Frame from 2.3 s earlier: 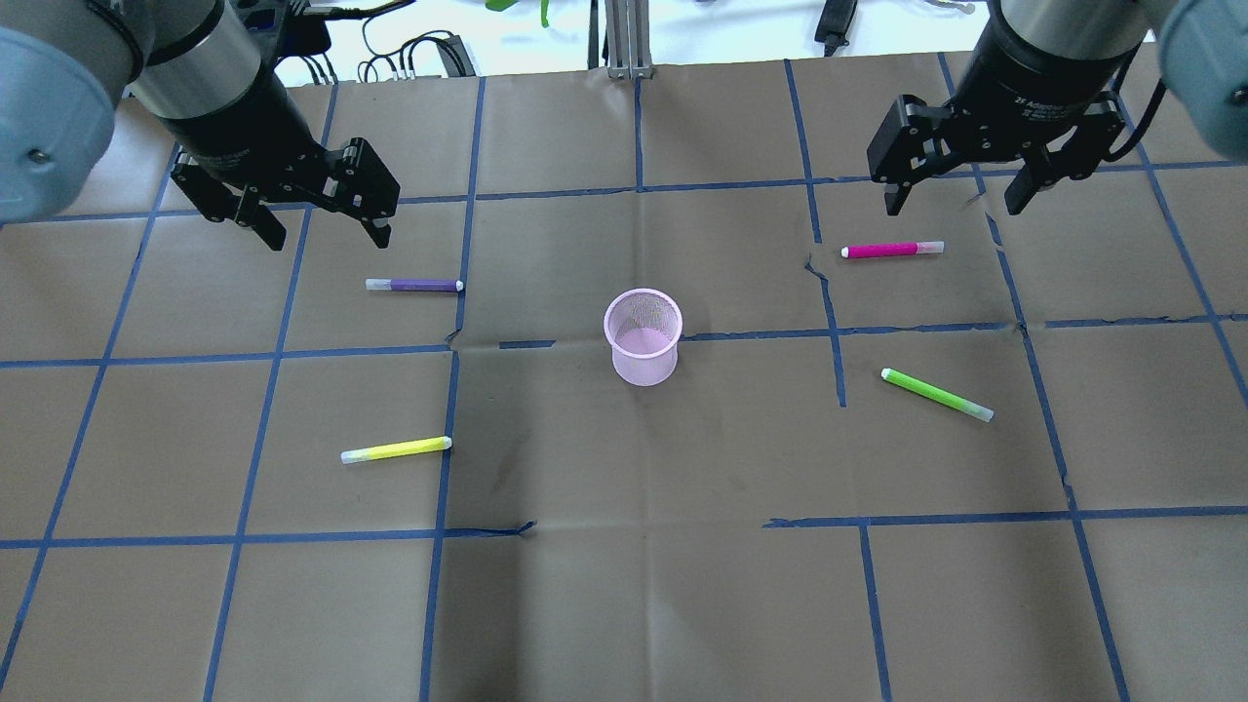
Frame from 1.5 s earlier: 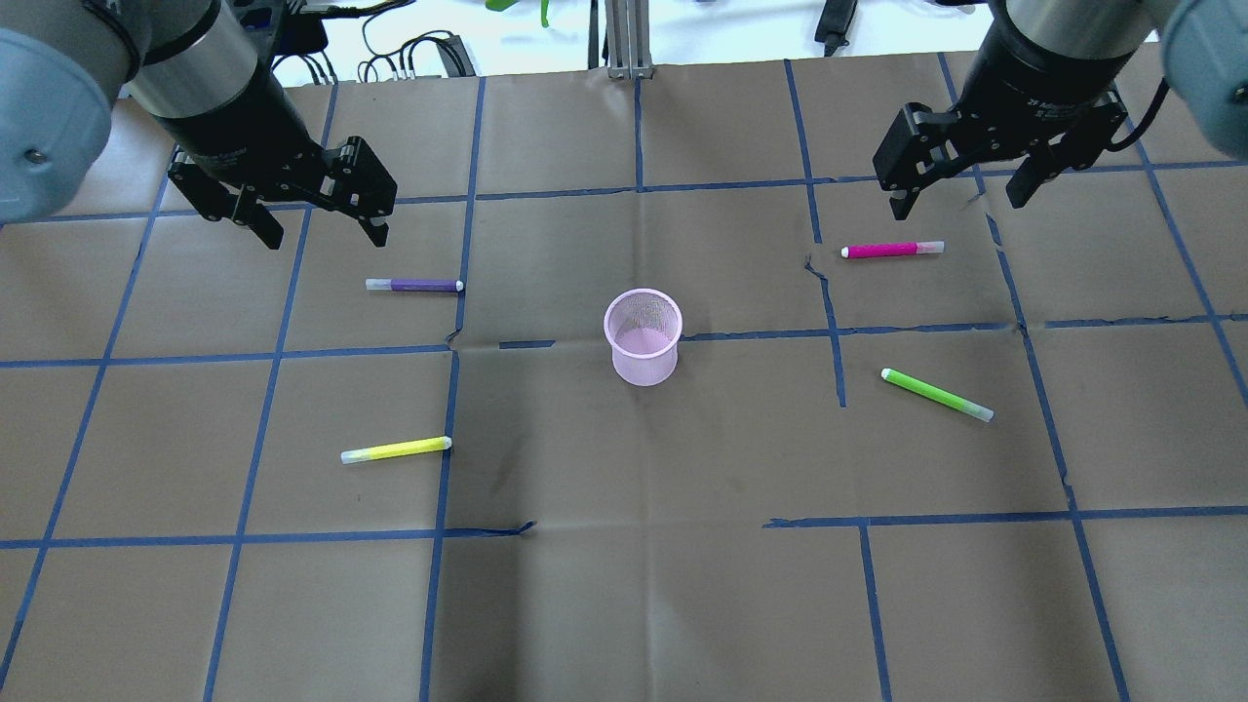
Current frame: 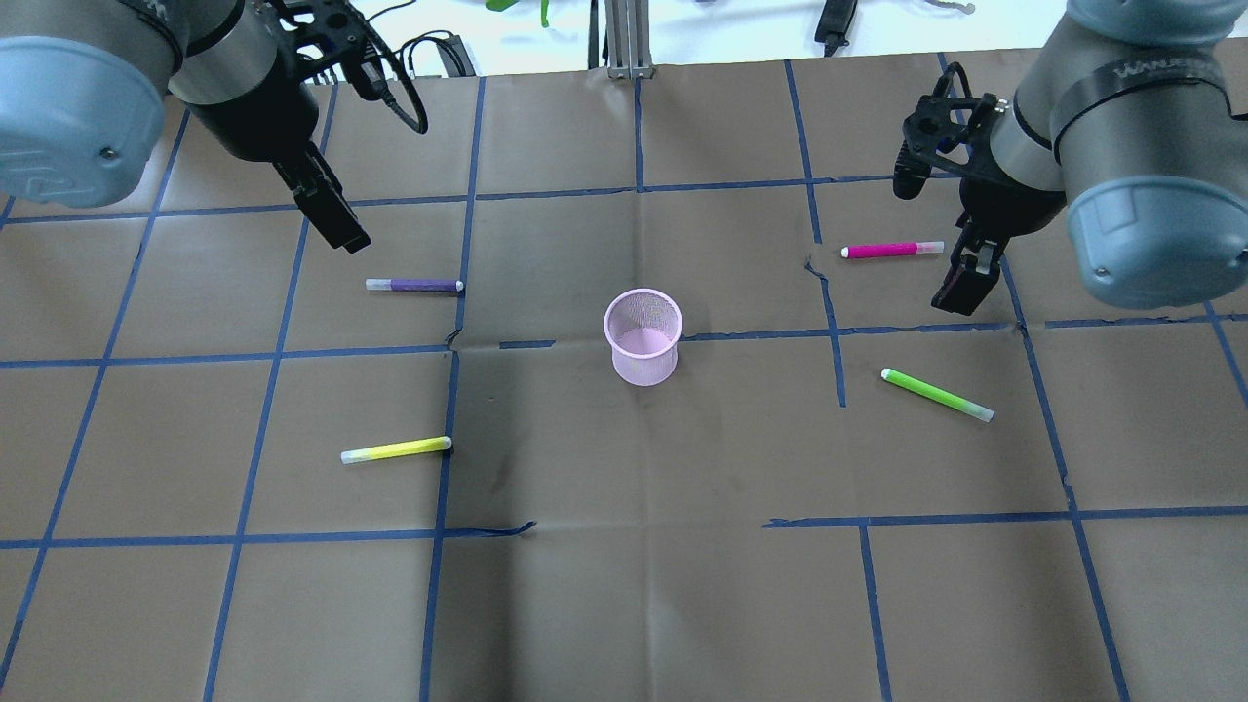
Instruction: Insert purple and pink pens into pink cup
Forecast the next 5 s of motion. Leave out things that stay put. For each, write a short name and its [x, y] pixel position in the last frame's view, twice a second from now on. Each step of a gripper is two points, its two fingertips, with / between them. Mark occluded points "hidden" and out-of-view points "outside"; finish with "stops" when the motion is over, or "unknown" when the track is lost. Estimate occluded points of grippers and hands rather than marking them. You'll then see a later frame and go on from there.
pink pen: [891, 250] [891, 250] [891, 250] [891, 250] [891, 250] [891, 250] [891, 250] [892, 251] [894, 252] [883, 228] [829, 183]
robot's left gripper: [321, 182]/[362, 245] [356, 177]/[362, 247] [347, 199]/[345, 266] [343, 222]/[337, 282] [392, 231]/[385, 287] [400, 241]/[392, 295] [419, 247]/[414, 301] [422, 257]/[416, 311] [423, 264]/[417, 316] [420, 264]/[415, 308] [411, 270]/[408, 297]
robot's right gripper: [942, 296]/[970, 224] [932, 298]/[941, 232] [919, 294]/[916, 232] [898, 289]/[893, 229] [885, 277]/[880, 219] [873, 273]/[867, 217] [872, 276]/[866, 228] [871, 271]/[867, 237] [871, 260]/[869, 246] [872, 244]/[871, 234] [814, 188]/[813, 175]

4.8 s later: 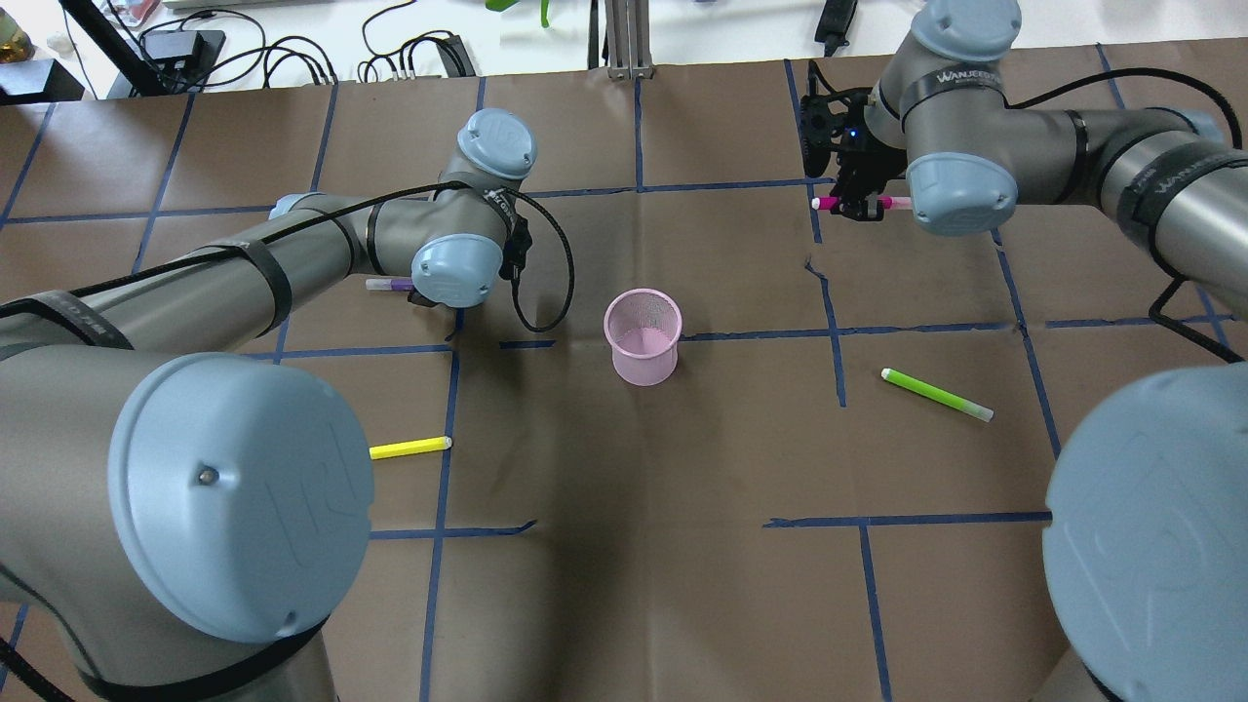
pink pen: [870, 203] [774, 156] [703, 171] [679, 211] [655, 248] [631, 283] [626, 296] [620, 311] [618, 319] [626, 327] [633, 331]
purple pen: [413, 285] hidden hidden hidden hidden [361, 241] [362, 256] [366, 273] [361, 271] stops
robot's left gripper: [417, 267]/[413, 303] [402, 272]/[400, 285] [398, 267]/[397, 277] [370, 242]/[368, 253] [352, 235]/[351, 247] [351, 240]/[349, 253] [363, 267]/[361, 281] [363, 282]/[361, 296] [352, 272]/[351, 287] stops
robot's right gripper: [851, 213]/[850, 202] [759, 154]/[760, 140] [688, 157]/[691, 142] [651, 212]/[656, 197] [618, 244]/[622, 229] [612, 274]/[616, 260] [596, 287]/[599, 273] [593, 300]/[597, 286] [597, 309]/[600, 295] [600, 322]/[613, 281] [629, 308]/[653, 248]

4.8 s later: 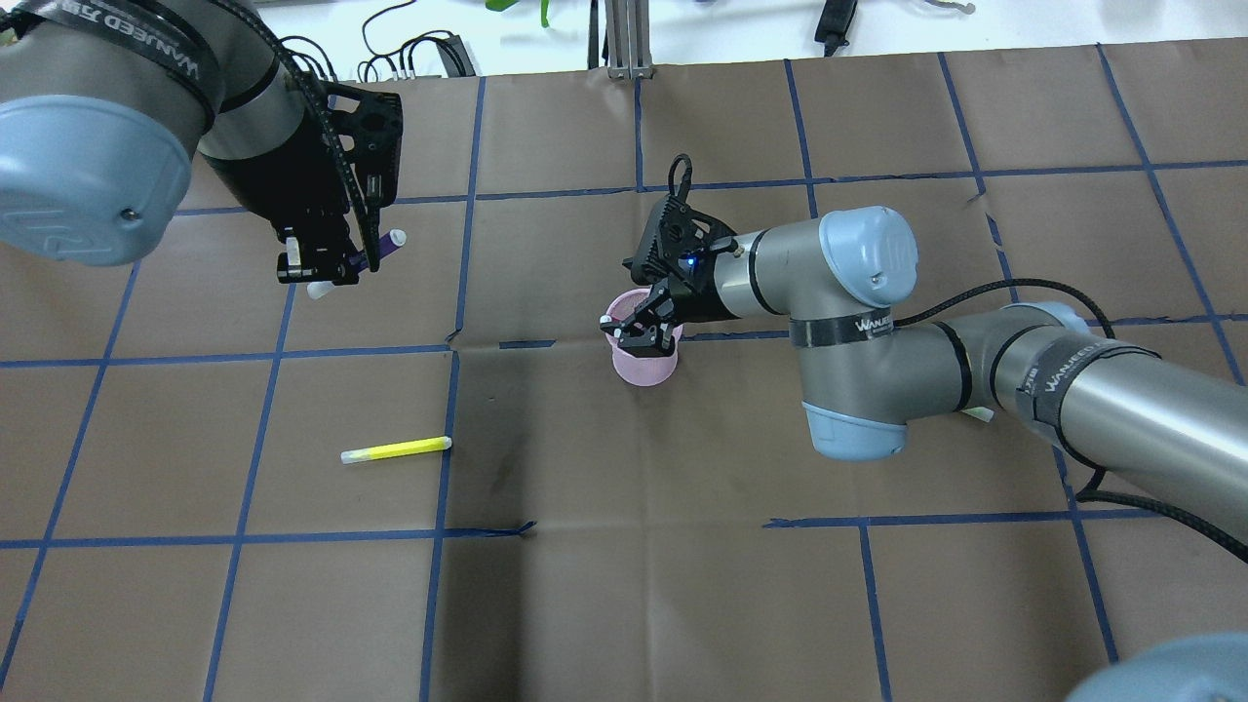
purple pen: [357, 263] [364, 264] [394, 269] [403, 274] [462, 277] [537, 277] [644, 267] [664, 267] [676, 278] [670, 301] [646, 323]
robot's left gripper: [350, 267]/[349, 282] [359, 269]/[358, 283] [386, 274]/[386, 288] [399, 279]/[400, 293] [456, 284]/[458, 298] [573, 284]/[578, 298] [637, 271]/[642, 284] [667, 270]/[674, 282] [670, 284]/[676, 295] [664, 310]/[670, 321] [662, 297]/[675, 318]
robot's right gripper: [611, 322]/[632, 264] [680, 275]/[712, 212] [811, 237]/[871, 185] [861, 226]/[957, 211] [921, 223]/[1033, 226] [915, 225]/[1028, 234] [901, 238]/[1013, 245] [902, 233]/[1012, 236] [901, 230]/[1012, 232] [900, 226]/[1011, 228] [883, 229]/[993, 228]

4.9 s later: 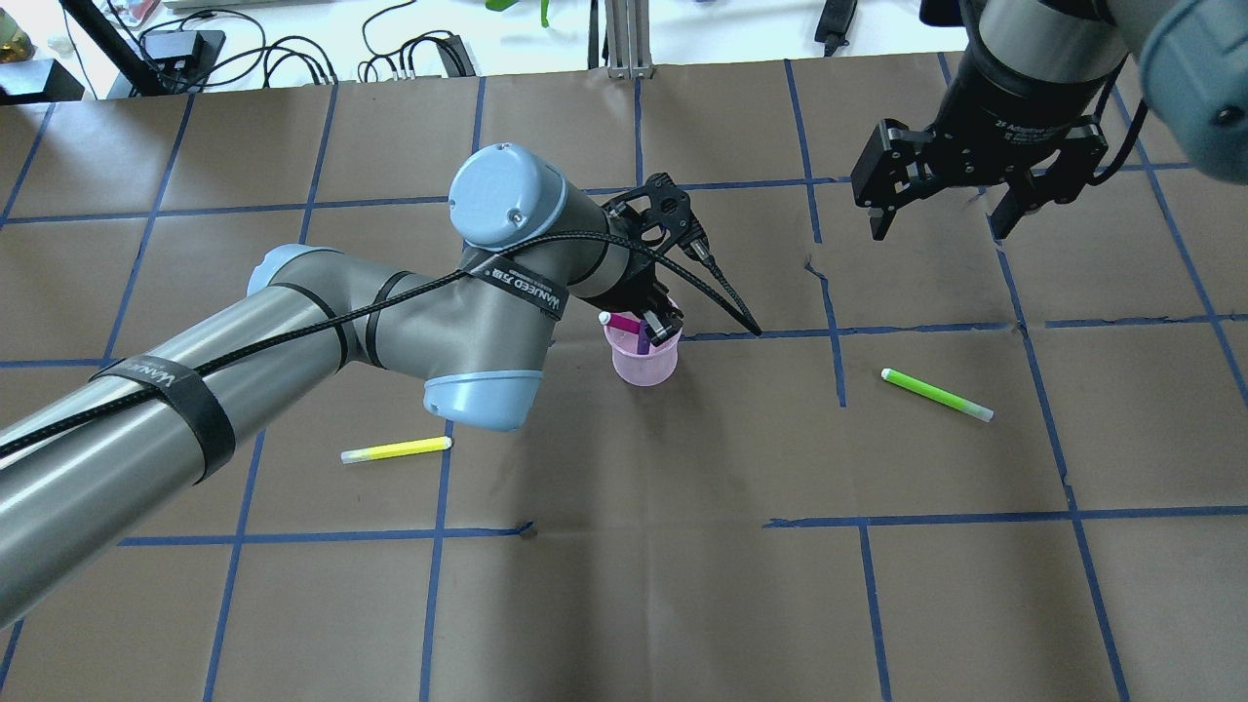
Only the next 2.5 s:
robot's left gripper: [663, 300]/[673, 317] [637, 265]/[673, 319] [520, 253]/[571, 309] [383, 274]/[456, 302] [302, 269]/[395, 272] [289, 264]/[389, 246]

